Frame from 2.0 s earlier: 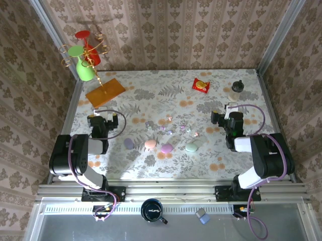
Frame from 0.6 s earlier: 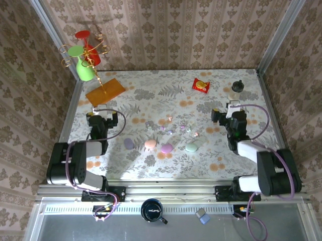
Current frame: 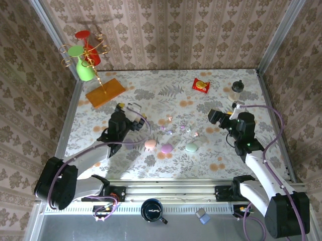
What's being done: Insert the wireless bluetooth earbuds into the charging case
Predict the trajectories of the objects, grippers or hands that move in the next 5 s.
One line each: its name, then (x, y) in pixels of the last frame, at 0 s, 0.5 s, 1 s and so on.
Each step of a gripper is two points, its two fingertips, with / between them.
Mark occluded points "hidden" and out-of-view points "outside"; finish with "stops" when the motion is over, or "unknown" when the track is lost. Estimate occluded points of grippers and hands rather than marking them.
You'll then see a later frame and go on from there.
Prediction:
purple charging case: (167, 148) (167, 148) (167, 148) (167, 148) (168, 146) (172, 139) (174, 135) (175, 134) (177, 131) (182, 123) (183, 118)
robot's left gripper: (125, 105)/(142, 114) (156, 126)/(165, 142) (162, 138)/(168, 153) (165, 143)/(168, 153) (166, 145)/(168, 151) (170, 135)/(172, 141) (174, 132)/(176, 138) (174, 132)/(177, 139) (174, 127)/(179, 139) (170, 119)/(179, 136) (166, 112)/(175, 126)
robot's right gripper: (212, 110)/(226, 113) (194, 126)/(207, 128) (188, 134)/(200, 136) (188, 134)/(201, 135) (192, 133)/(204, 136) (185, 129)/(193, 135) (176, 133)/(180, 137) (177, 133)/(178, 135) (180, 128)/(181, 129) (185, 121)/(185, 123) (186, 116)/(186, 118)

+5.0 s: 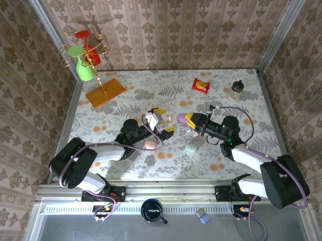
purple charging case: (183, 118) (180, 117) (178, 116) (177, 116) (177, 116) (177, 115) (177, 115) (178, 115) (176, 117) (172, 120) (171, 121)
robot's left gripper: (166, 112)/(175, 126) (172, 110)/(179, 126) (177, 114)/(181, 127) (177, 114)/(180, 123) (178, 113)/(182, 123) (178, 113)/(182, 122) (178, 113)/(182, 121) (179, 114)/(181, 120) (176, 116)/(179, 122) (173, 119)/(175, 125) (171, 121)/(174, 127)
robot's right gripper: (186, 116)/(186, 118) (184, 115)/(183, 117) (181, 114)/(181, 116) (181, 114)/(180, 116) (180, 114)/(180, 116) (181, 114)/(180, 116) (181, 114)/(180, 115) (182, 111)/(180, 116) (188, 113)/(190, 117) (178, 126)/(187, 117) (174, 125)/(184, 114)

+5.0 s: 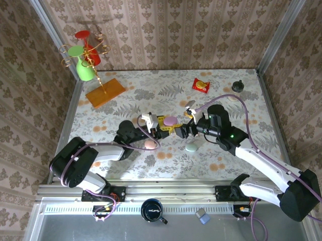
purple charging case: (171, 121) (169, 120) (168, 119) (161, 115) (157, 112) (156, 112) stops
purple earbud: hidden hidden hidden (183, 127) (183, 127) hidden (182, 124) (182, 123) (181, 123) (179, 126) (176, 130)
robot's left gripper: (171, 121)/(173, 127) (171, 120)/(173, 126) (169, 120)/(171, 125) (163, 117)/(166, 123) (157, 113)/(161, 119) (156, 113)/(160, 119) stops
robot's right gripper: (174, 125)/(184, 113) (172, 115)/(184, 105) (175, 112)/(187, 103) (192, 113)/(203, 116) (179, 126)/(187, 131) (176, 122)/(183, 127) (175, 119)/(183, 124) (178, 116)/(187, 120) (175, 118)/(183, 120) (172, 120)/(179, 122) (171, 126)/(178, 127)

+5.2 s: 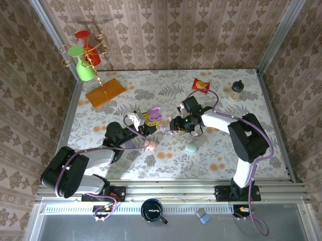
purple charging case: (154, 114) (153, 113) (151, 113) (150, 113) (145, 112) (137, 110) (130, 109) (123, 107) (123, 107) (126, 109) (148, 117)
robot's left gripper: (156, 115)/(159, 120) (153, 113)/(157, 119) (152, 115)/(156, 120) (151, 114)/(155, 119) (149, 114)/(152, 119) (138, 112)/(143, 117) (125, 109)/(130, 112) (124, 109)/(129, 112) (124, 109)/(130, 113) (127, 110)/(132, 114) (149, 119)/(152, 124)
robot's right gripper: (171, 129)/(178, 130) (172, 127)/(179, 128) (169, 125)/(175, 126) (170, 131)/(177, 131) (167, 138)/(174, 138) (170, 129)/(177, 127) (167, 136)/(173, 132) (170, 136)/(174, 132) (171, 136)/(174, 133) (174, 135)/(177, 133) (183, 131)/(187, 130)

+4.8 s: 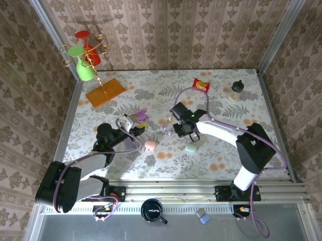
purple charging case: (142, 116) (157, 119) (162, 123) (163, 123) (164, 124) (164, 124) (162, 123) (152, 117) (133, 110) (121, 104) (117, 104)
purple earbud: hidden hidden hidden hidden hidden hidden (162, 125) (154, 120) (137, 112) (124, 106) (121, 105)
robot's left gripper: (142, 117)/(146, 122) (157, 121)/(160, 127) (162, 124)/(164, 130) (164, 125)/(166, 131) (164, 125)/(166, 131) (164, 125)/(166, 131) (164, 125)/(165, 131) (151, 118)/(154, 123) (134, 111)/(138, 115) (121, 106)/(126, 109) (116, 105)/(121, 108)
robot's right gripper: (180, 131)/(183, 129) (185, 128)/(188, 128) (181, 126)/(183, 126) (168, 124)/(170, 123) (167, 125)/(169, 124) (165, 126)/(167, 125) (165, 125)/(169, 124) (170, 120)/(176, 118) (165, 124)/(172, 122) (161, 129)/(167, 124) (159, 127)/(163, 122)

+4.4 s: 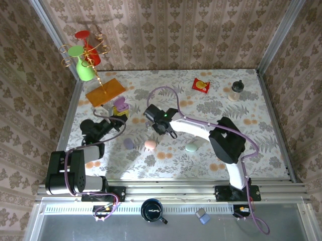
purple charging case: (121, 104) (118, 104) (114, 103) (112, 103) (113, 103) (119, 105) (135, 108) (149, 112) (154, 113) stops
purple earbud: (125, 106) (121, 105) (118, 104) (116, 104) (117, 104) (123, 106) (139, 110) (148, 112) hidden hidden hidden
robot's left gripper: (123, 107)/(127, 110) (117, 105)/(122, 108) (114, 105)/(119, 108) (114, 105)/(119, 108) (115, 106)/(120, 108) (119, 106)/(124, 109) (137, 110)/(141, 114) (149, 112)/(153, 117) (155, 113)/(159, 118) stops
robot's right gripper: (161, 128)/(168, 123) (160, 128)/(164, 123) (159, 128)/(163, 123) (161, 128)/(163, 125) (162, 127)/(164, 126) (166, 126)/(167, 125) (169, 121)/(172, 120) (159, 113)/(160, 113) (155, 112)/(156, 112) stops

